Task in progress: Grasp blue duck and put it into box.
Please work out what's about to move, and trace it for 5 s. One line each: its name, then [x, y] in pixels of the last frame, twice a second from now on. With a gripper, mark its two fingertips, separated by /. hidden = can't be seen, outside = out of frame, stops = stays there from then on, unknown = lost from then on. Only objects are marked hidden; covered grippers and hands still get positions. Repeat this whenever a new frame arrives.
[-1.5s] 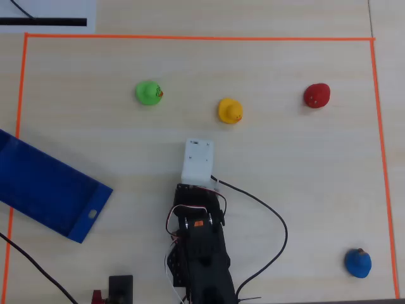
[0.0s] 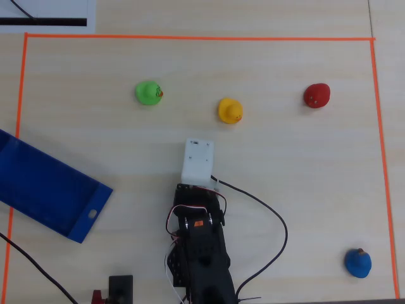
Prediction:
blue rubber duck: [358, 263] [358, 263] [358, 263] hidden hidden hidden [358, 263] [351, 258] [346, 254] [347, 255] hidden
black robot gripper: [190, 181]/[197, 181] [205, 148]/[223, 156] [294, 137]/[308, 161] outside outside outside [395, 262]/[375, 288] [378, 254]/[363, 279] [359, 246]/[351, 271] [346, 239]/[346, 266] [353, 242]/[352, 257]

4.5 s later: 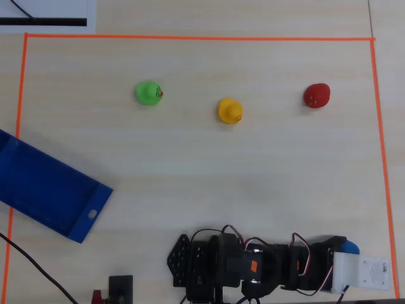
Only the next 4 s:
blue rubber duck: [347, 255] hidden [325, 195] [271, 131] hidden hidden [29, 189] [29, 190] [32, 193]
black robot gripper: [346, 239]/[346, 266] [353, 242]/[352, 257] [324, 188]/[329, 202] [212, 143]/[222, 147] [61, 182]/[67, 173] [12, 179]/[24, 169] [39, 152]/[61, 144] [139, 147]/[159, 154] [175, 170]/[187, 172]

